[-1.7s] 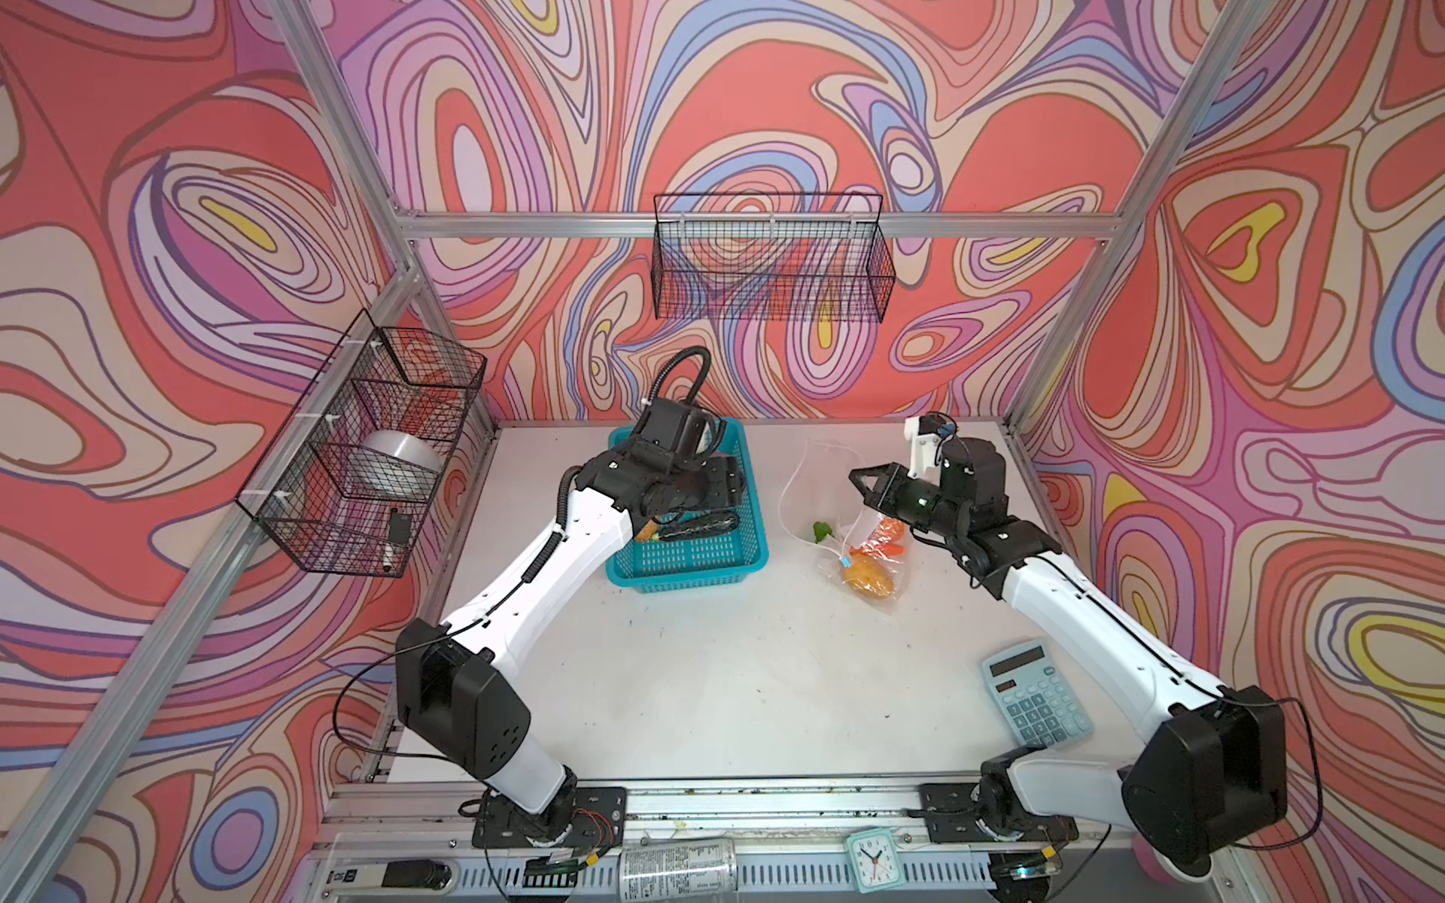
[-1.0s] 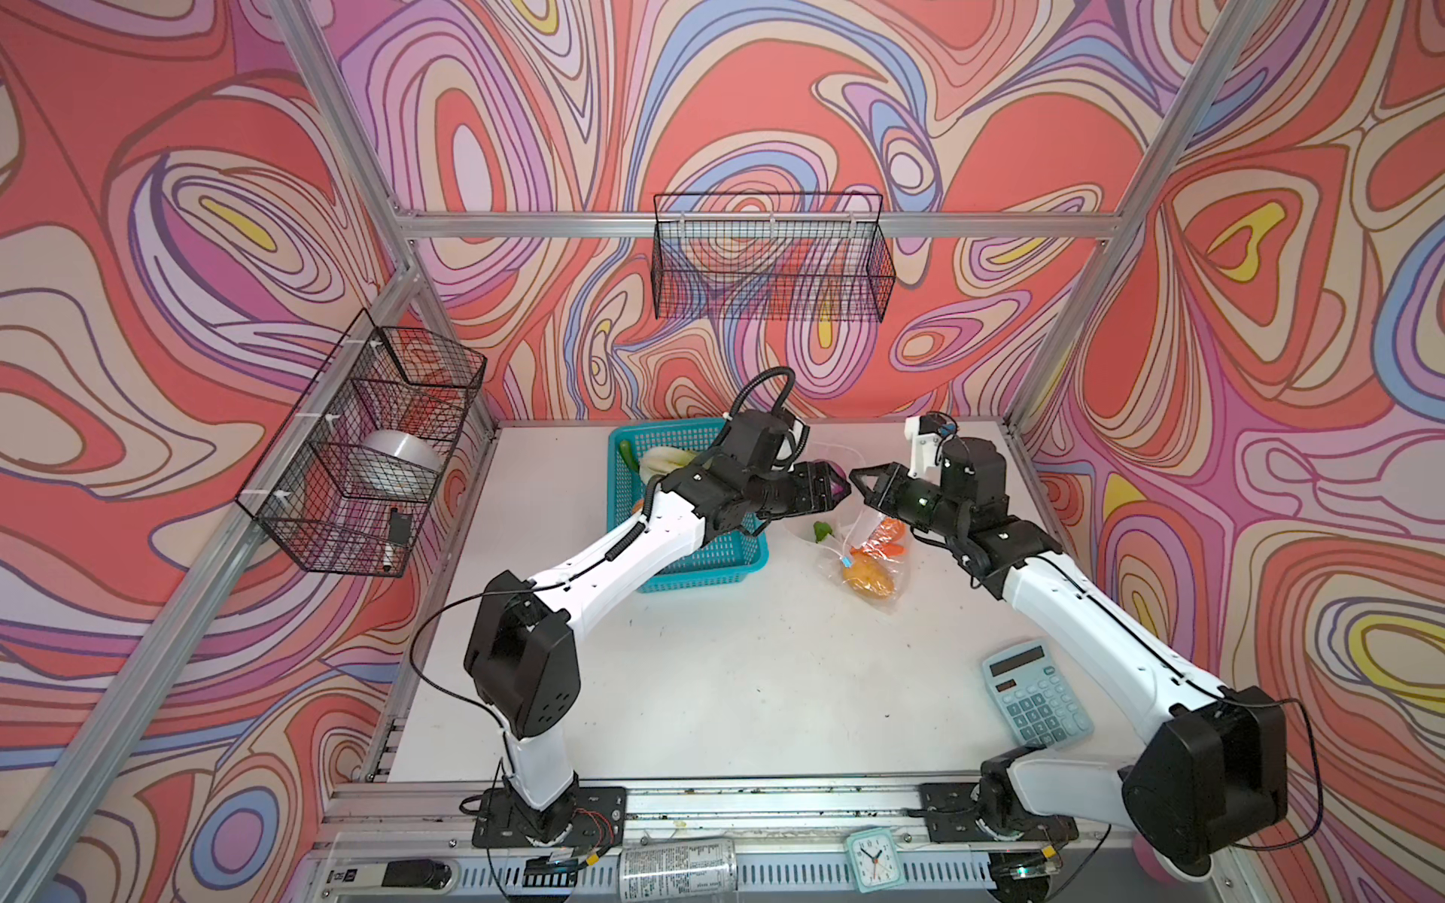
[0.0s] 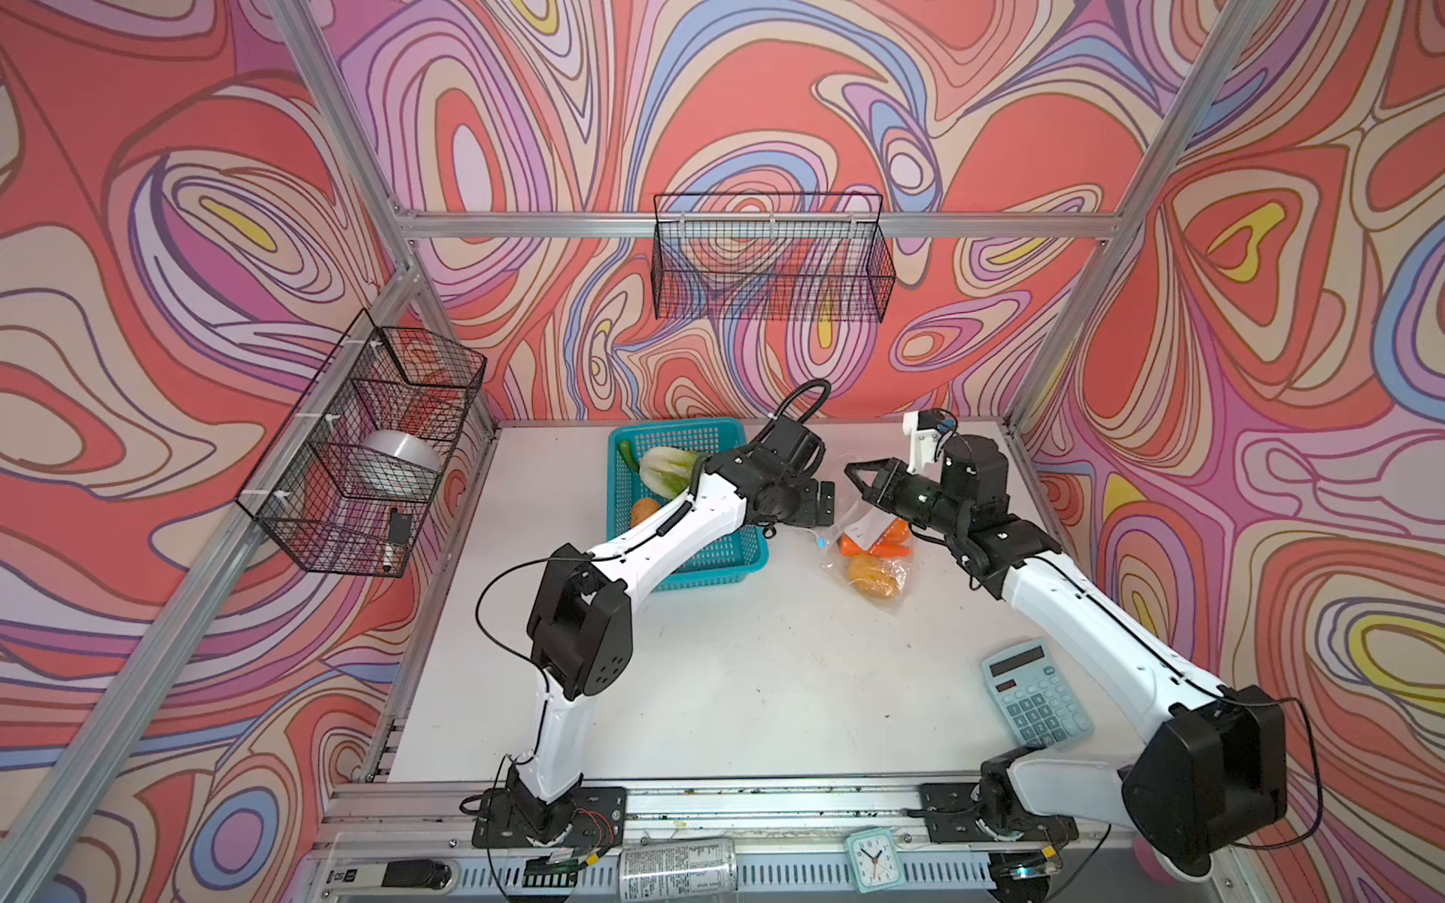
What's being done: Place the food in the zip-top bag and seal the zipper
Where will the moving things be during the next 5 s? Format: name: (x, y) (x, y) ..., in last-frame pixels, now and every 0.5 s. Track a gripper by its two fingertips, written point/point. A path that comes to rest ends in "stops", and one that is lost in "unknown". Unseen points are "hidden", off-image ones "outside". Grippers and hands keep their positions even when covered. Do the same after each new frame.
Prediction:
dark eggplant: hidden hidden (698, 526) (698, 526) (698, 526) (698, 528) (700, 532) (704, 533) (711, 535) (713, 496) (754, 453)
robot's left gripper: (774, 509)/(829, 510) (775, 496)/(831, 497) (740, 471)/(801, 473) (678, 494)/(730, 489) (683, 511)/(727, 528) (683, 515)/(722, 538) (686, 534)/(710, 547) (693, 538)/(706, 545) (701, 540)/(714, 548) (708, 494)/(723, 500) (754, 463)/(769, 465)

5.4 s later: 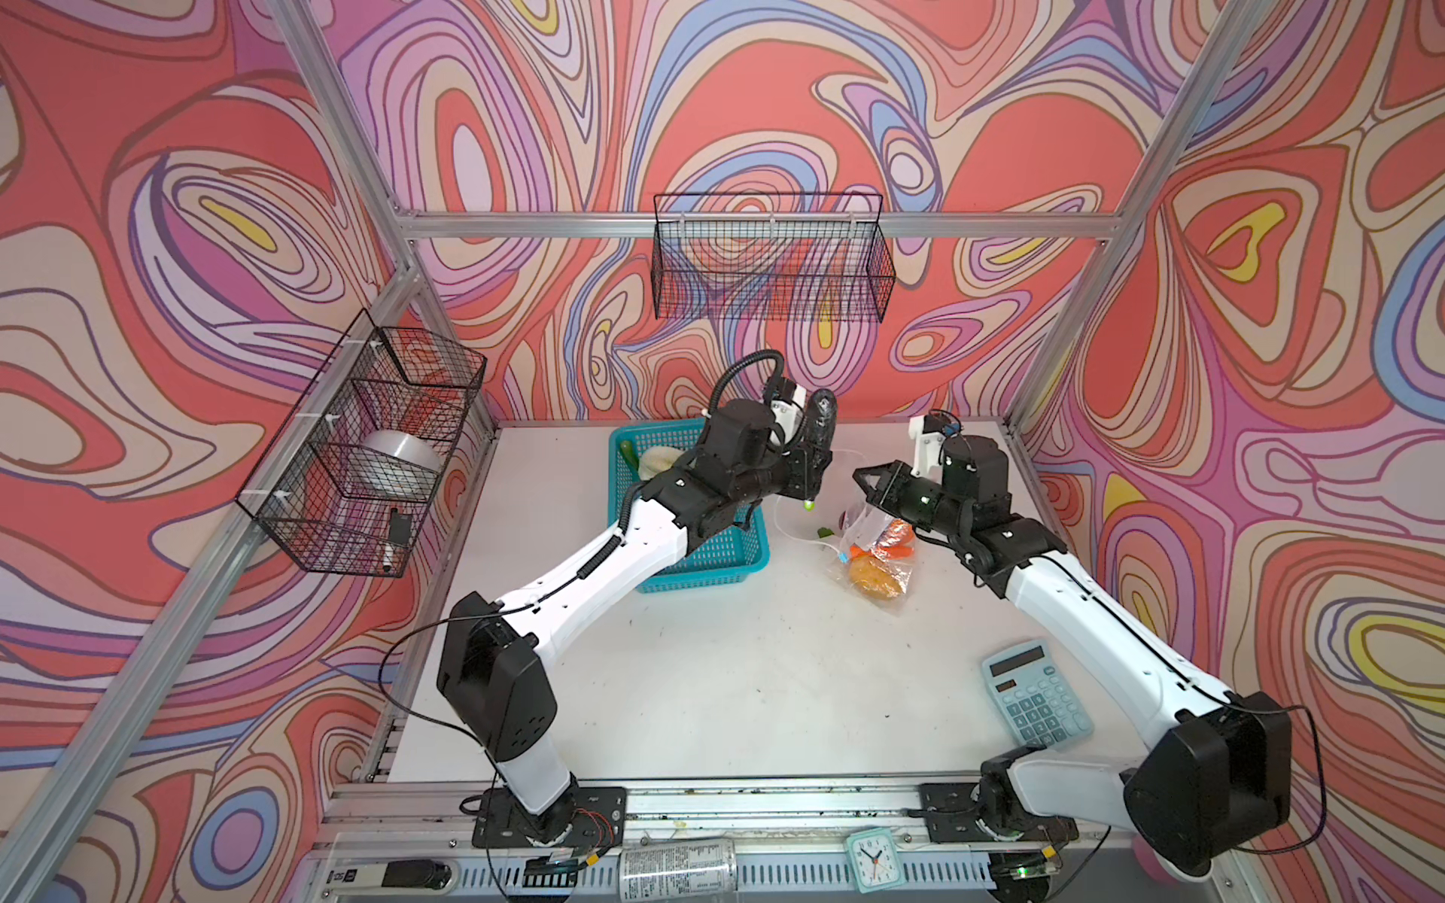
dark eggplant: (817, 442) (825, 473) (830, 499) (829, 509) stops
robot's left gripper: (813, 454)/(831, 457) (817, 474)/(835, 477) (820, 509)/(837, 514) (805, 504)/(847, 517) (773, 473)/(832, 490) (656, 479)/(713, 484) (642, 513)/(677, 516) (637, 518)/(670, 522) stops

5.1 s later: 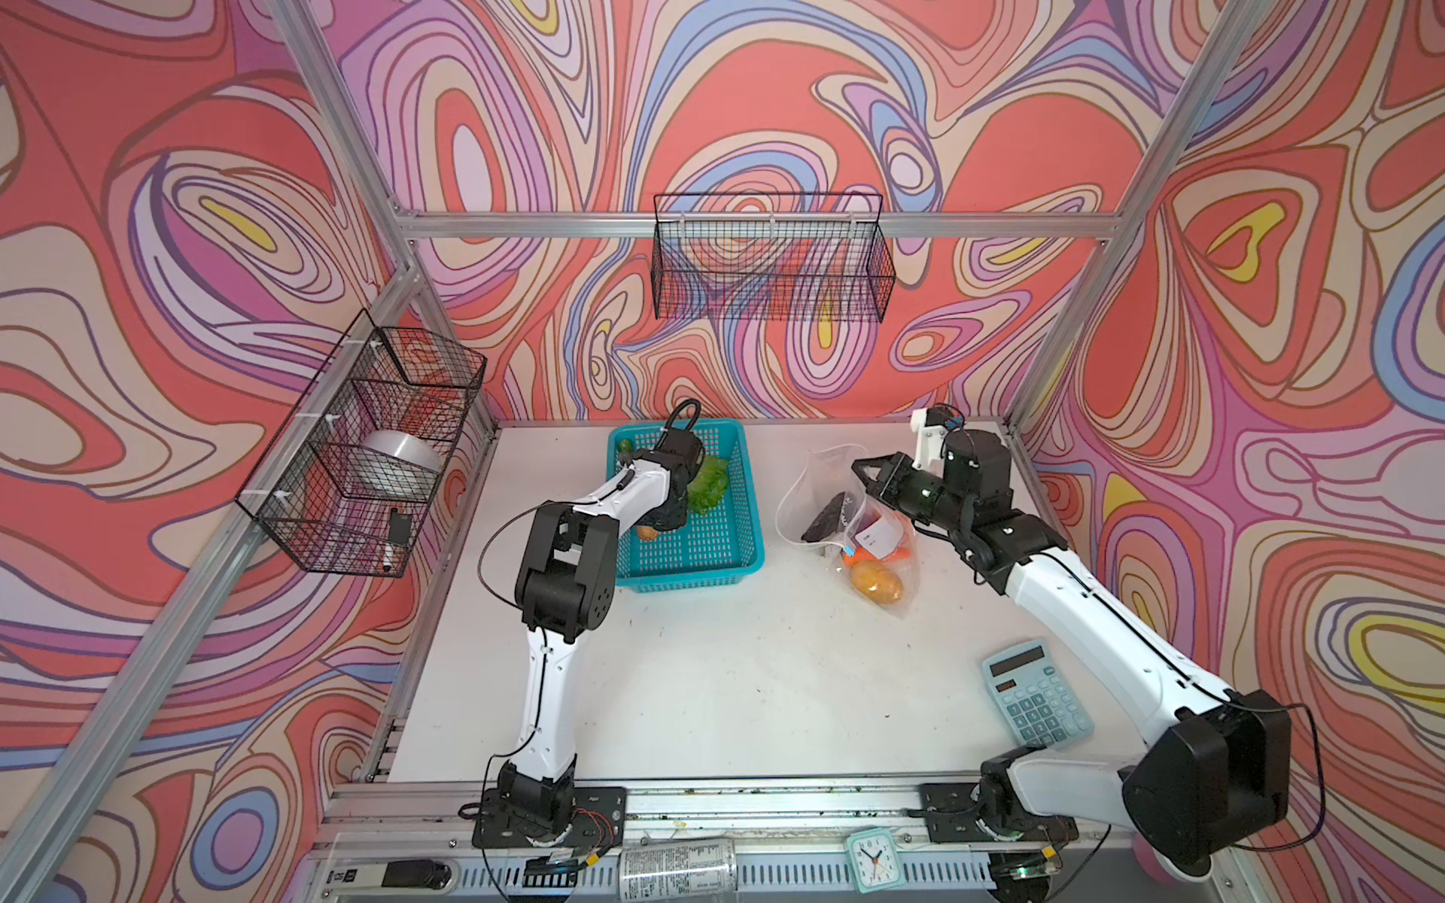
brown potato: (648, 521) (646, 526) (689, 505) (790, 499) (839, 502) (853, 512) (867, 522) stops
robot's left gripper: (640, 517)/(662, 519) (632, 523)/(657, 523) (692, 486)/(718, 482) (808, 485)/(832, 485) (823, 502)/(847, 503) (808, 502)/(859, 506) (778, 474)/(836, 481) (652, 452)/(708, 447) (635, 455)/(668, 450) (617, 444)/(640, 430) (619, 457)/(639, 442)

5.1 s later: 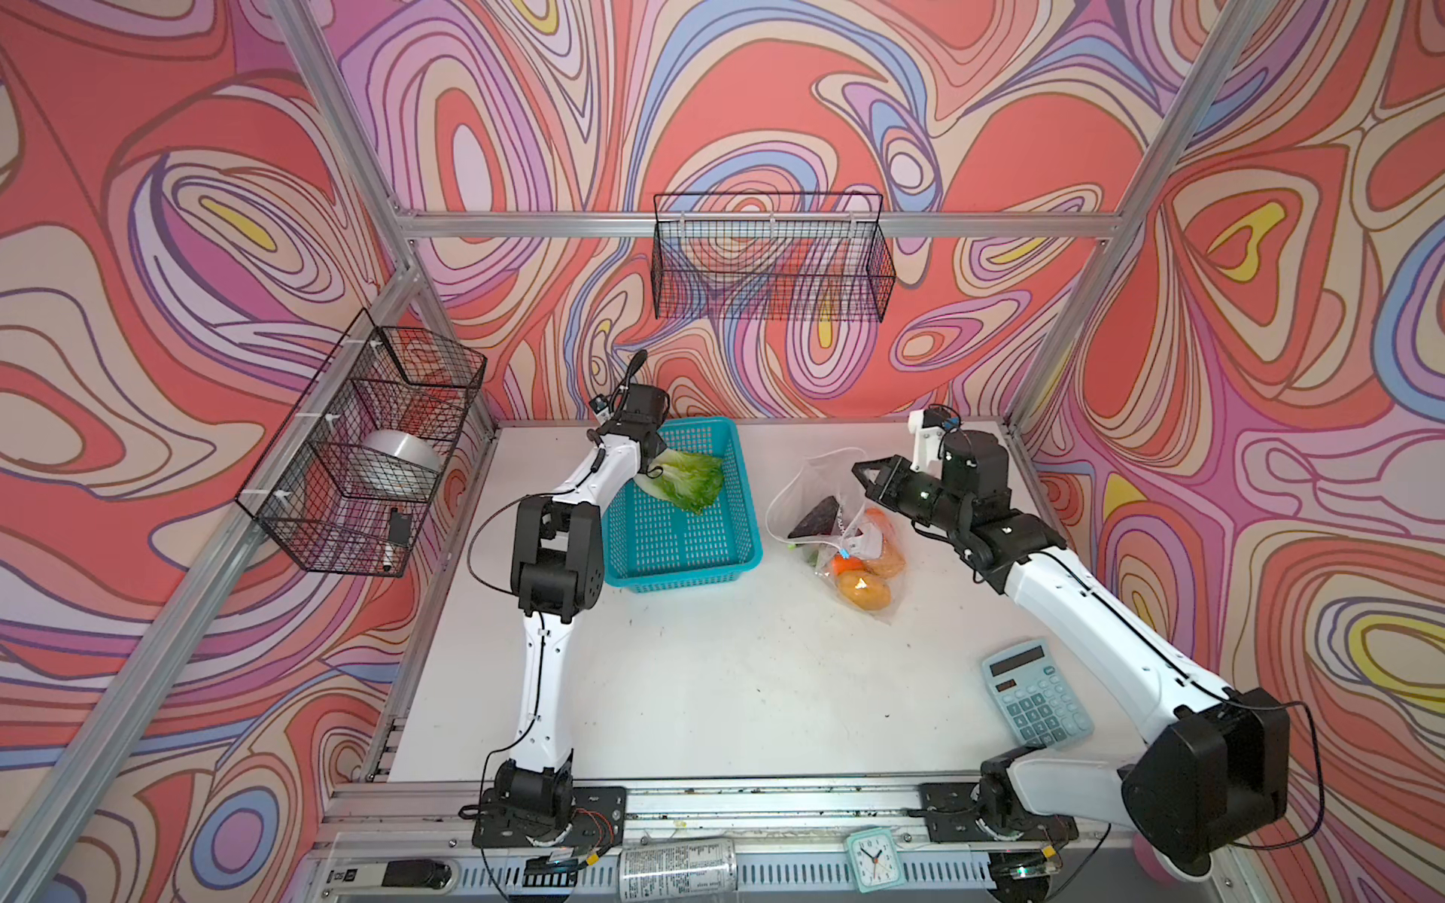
robot's left gripper: (622, 459)/(641, 445) (618, 462)/(637, 446) (640, 454)/(647, 449) (632, 450)/(654, 437) (621, 456)/(648, 438) (609, 458)/(631, 442) (612, 454)/(617, 451) (617, 457)/(621, 454) (614, 442)/(619, 440) (604, 431)/(610, 430) (652, 414)/(658, 414)

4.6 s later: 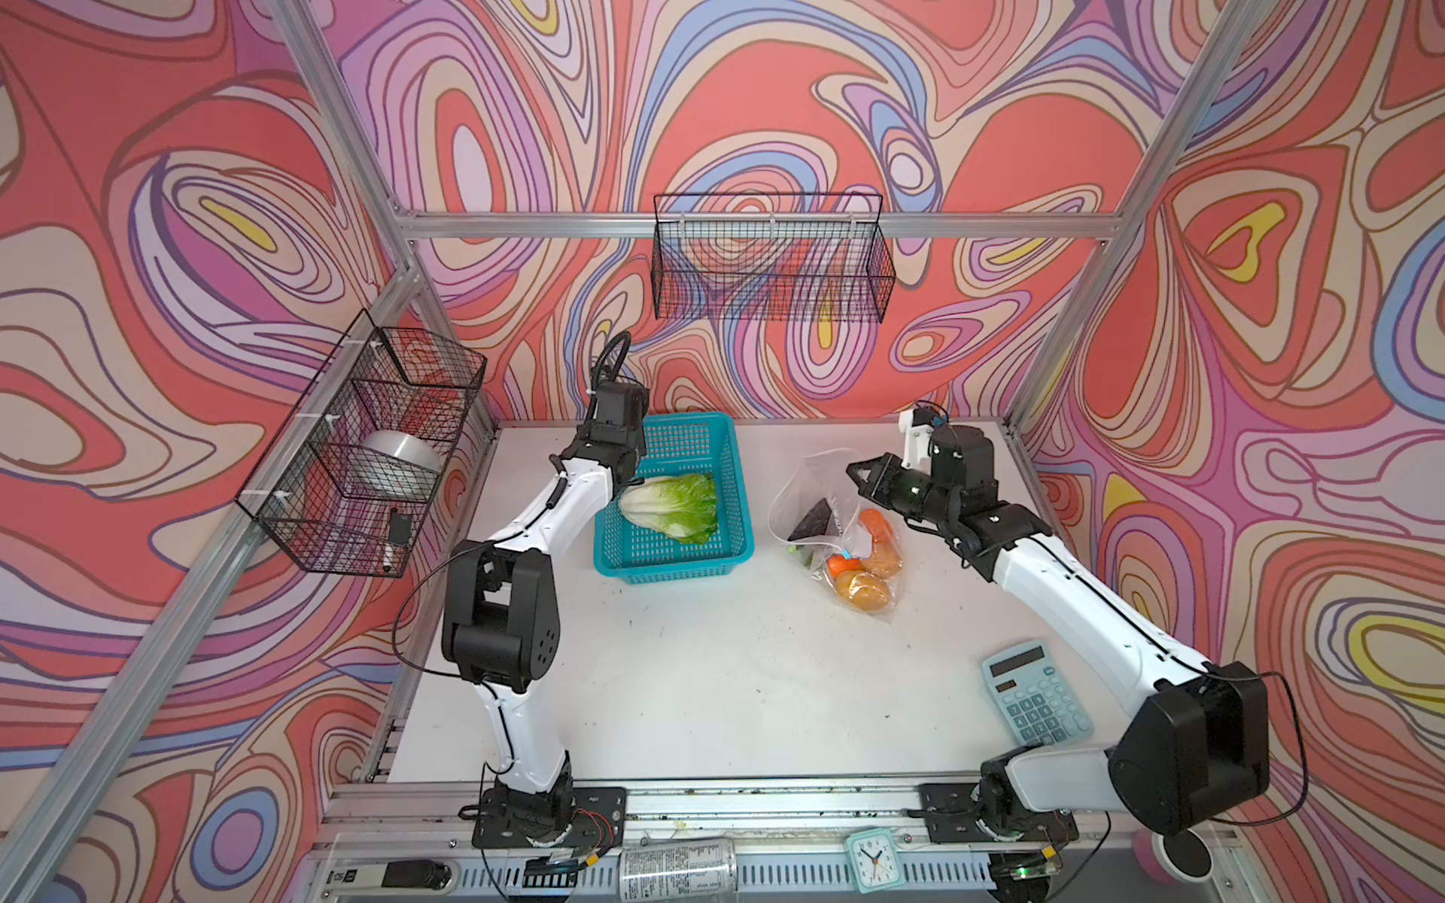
clear zip-top bag: (842, 526) (842, 526) (842, 526) (844, 526) (849, 531) (847, 529) (843, 525) (833, 518) stops
brown potato: (871, 526) (871, 526) (871, 526) (874, 526) (876, 526) (876, 526) (866, 524) (840, 520) (802, 519) (802, 521) (826, 514)
green chili pepper: hidden (675, 433) (763, 458) (826, 494) (826, 517) (826, 528) (824, 537) (817, 543) (781, 546) (783, 553) (799, 553)
yellow-orange fruit: (863, 589) (863, 589) (863, 589) (863, 589) (863, 589) (863, 589) (856, 589) (839, 587) (795, 580) (797, 587) (828, 586)
robot's left gripper: (605, 428)/(610, 427) (666, 414)/(672, 414) (755, 448)/(760, 450) (822, 482)/(827, 485) (823, 496)/(832, 502) (783, 464)/(831, 491) (762, 500)/(795, 510) (783, 500)/(784, 500) (788, 467)/(788, 467) (783, 472)/(784, 472) (755, 468)/(779, 471)
robot's right gripper: (849, 468)/(850, 468) (849, 470)/(850, 470) (851, 470)/(851, 470) (854, 467)/(854, 468) (855, 467)/(856, 467) (856, 467)/(856, 467) (856, 467)/(856, 467) (861, 467)/(862, 467) (890, 460)/(891, 461) (887, 464)/(888, 464) (879, 451)/(879, 451)

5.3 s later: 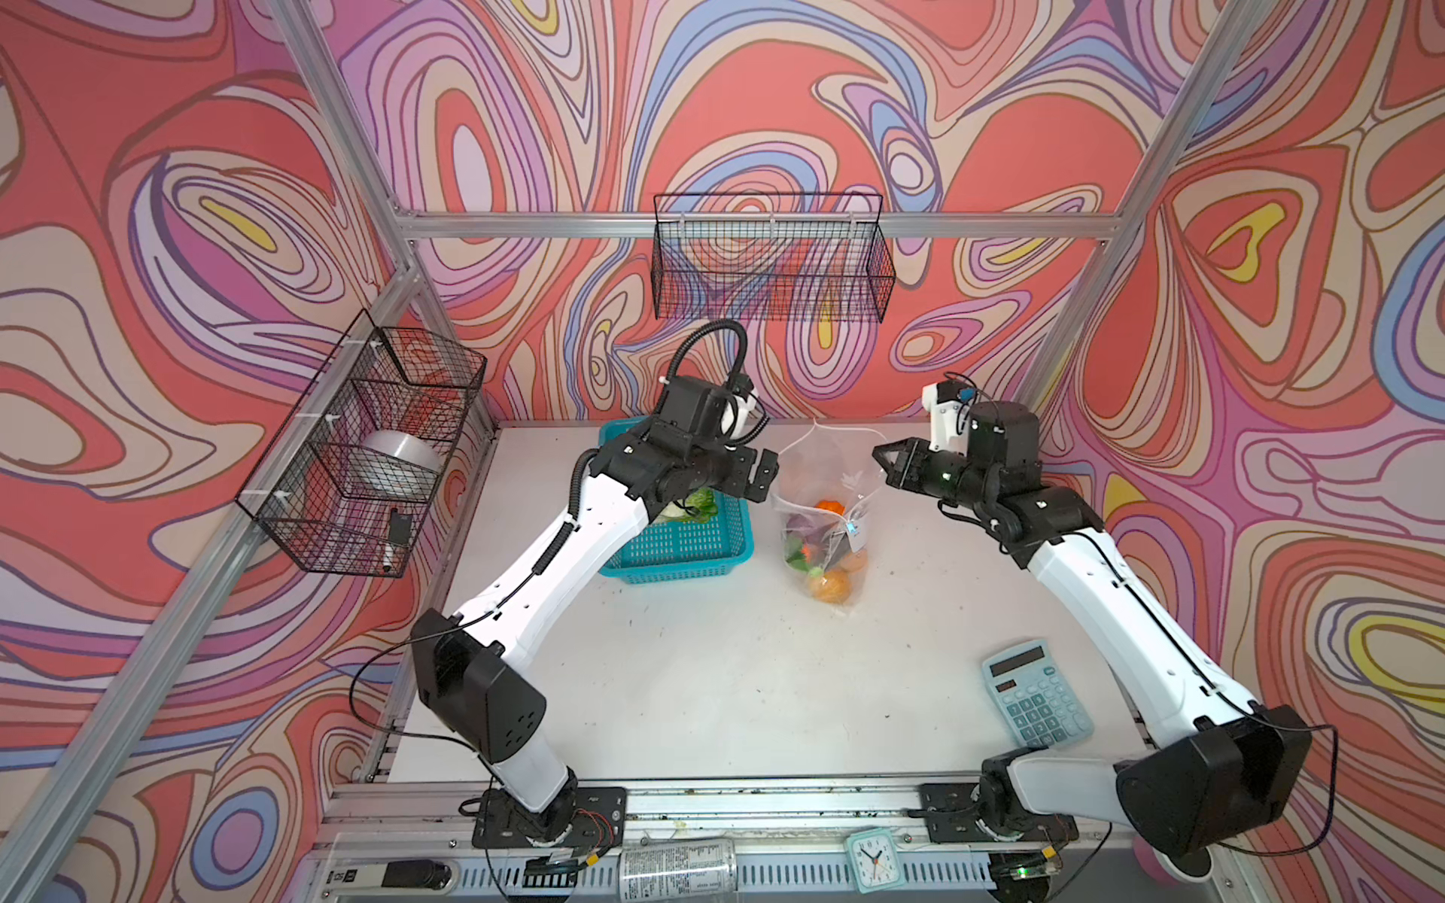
robot's left gripper: (721, 449)/(776, 469) (668, 460)/(705, 503) (654, 461)/(682, 498) (657, 472)/(681, 504) (664, 480)/(687, 512) (670, 477)/(692, 511) (663, 488)/(693, 505) (645, 486)/(693, 488) (645, 489)/(692, 496) (664, 492)/(707, 520) (663, 487)/(705, 515)

